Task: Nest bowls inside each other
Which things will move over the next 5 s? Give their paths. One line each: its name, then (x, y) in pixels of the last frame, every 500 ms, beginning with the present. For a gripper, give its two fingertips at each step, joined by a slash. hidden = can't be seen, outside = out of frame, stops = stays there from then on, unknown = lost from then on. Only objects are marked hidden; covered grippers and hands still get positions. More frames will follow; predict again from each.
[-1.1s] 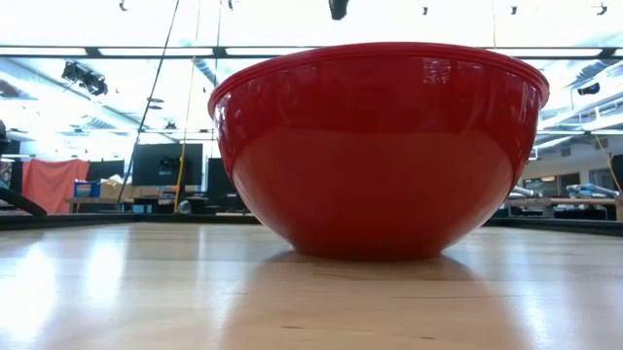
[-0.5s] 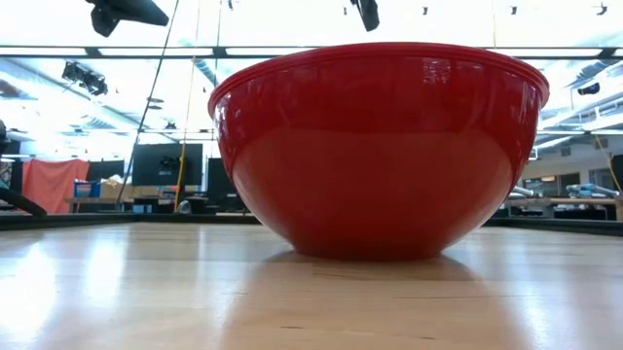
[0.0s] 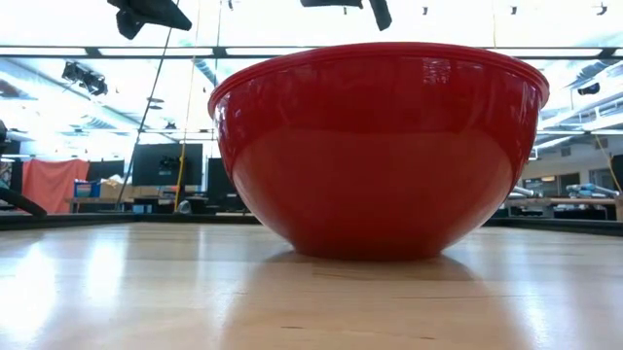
robot's left gripper: (191, 27)/(191, 27) (197, 47)/(198, 45) (216, 71)/(218, 68) (157, 7)/(157, 7) (151, 28)/(151, 28) (144, 24)/(144, 24) (153, 42)/(153, 42) (165, 59)/(165, 59) (158, 49)/(158, 49) (165, 83)/(165, 83) (165, 76)/(165, 76)
robot's right gripper: (304, 4)/(304, 4) (311, 19)/(311, 19) (307, 9)/(307, 9) outside outside (476, 11)/(475, 11) (483, 38)/(483, 39) (482, 55)/(481, 55) (481, 78)/(480, 80) (486, 76)/(485, 78) (486, 74)/(485, 76)

